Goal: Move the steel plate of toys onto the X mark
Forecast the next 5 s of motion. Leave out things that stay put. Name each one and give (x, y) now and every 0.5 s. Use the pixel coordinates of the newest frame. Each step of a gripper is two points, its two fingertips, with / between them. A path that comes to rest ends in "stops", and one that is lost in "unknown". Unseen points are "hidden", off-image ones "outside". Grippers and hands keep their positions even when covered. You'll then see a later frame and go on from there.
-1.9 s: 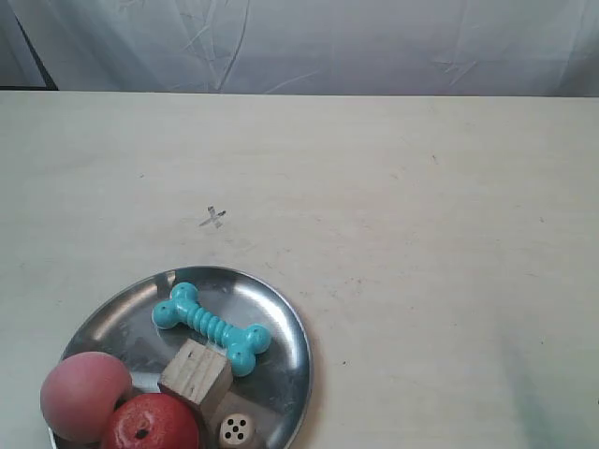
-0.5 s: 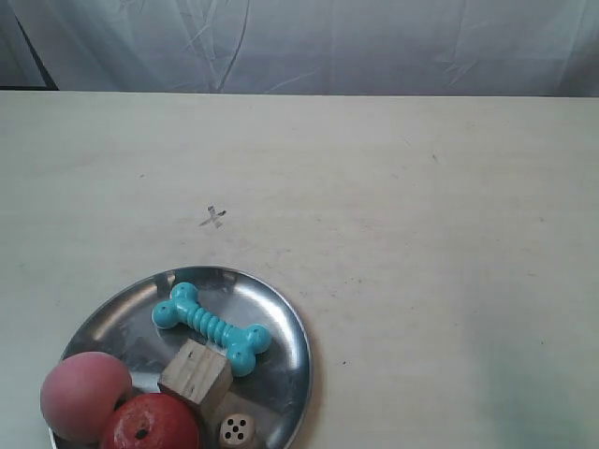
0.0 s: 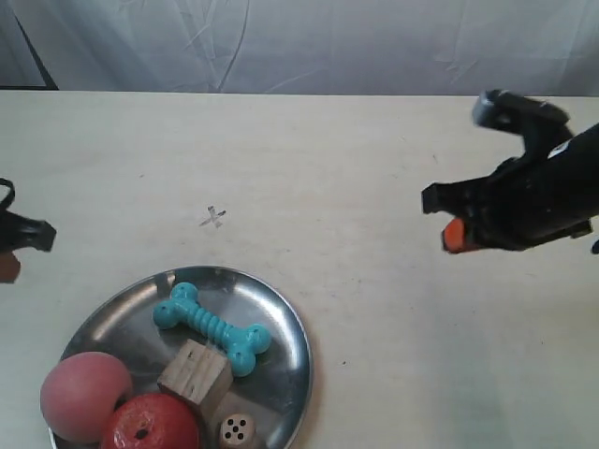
round steel plate of toys: (182, 378) (182, 378) (182, 378) (182, 378) (181, 378) (181, 378) (187, 378) (194, 379) (190, 380) (186, 335) (185, 258)
robot's left gripper: (6, 269)/(7, 269) (67, 330)/(103, 331) (73, 333)/(109, 335) (75, 334)/(111, 335) (80, 332)/(115, 332) (79, 338)/(114, 340) (99, 346)/(130, 353) (111, 349)/(120, 351) (108, 351)/(117, 353) (82, 342)/(90, 345) (97, 207)/(105, 210)
robot's right gripper: (448, 241)/(453, 241) (329, 365)/(376, 373) (290, 386)/(340, 392) (296, 407)/(345, 416) (278, 401)/(325, 414) (261, 406)/(307, 423) (260, 411)/(300, 424) (277, 421)/(295, 427) (268, 416)/(286, 422) (259, 399)/(275, 405) (242, 284)/(251, 292)

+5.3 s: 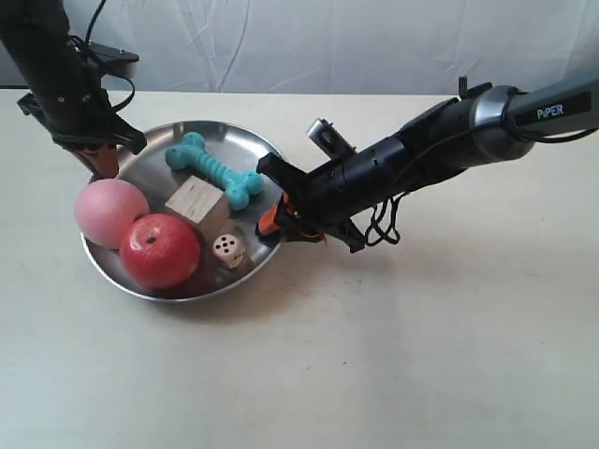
round steel plate of toys: (184, 211) (204, 217) (213, 224) (217, 231) (273, 238) stops
robot's left gripper: (113, 176)/(120, 179) (141, 198)/(148, 200) (133, 201)/(159, 205) (121, 202)/(148, 208) (66, 140)/(67, 140) outside outside stops
robot's right gripper: (256, 228)/(264, 235) (281, 237)/(290, 243) (276, 228)/(301, 246) (301, 235)/(328, 248) (371, 207)/(373, 208) (373, 187)/(374, 187) (437, 185)/(437, 185) (459, 168)/(460, 168) (455, 169)/(456, 169) (457, 211)/(457, 211) (457, 211)/(457, 211)

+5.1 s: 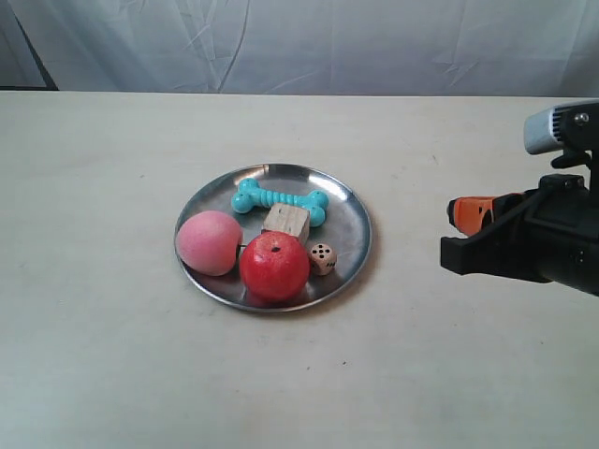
robot's right gripper: (457, 211)/(457, 211) (457, 212)/(457, 212) (457, 212)/(457, 212) (540, 170)/(540, 170) outside outside stops

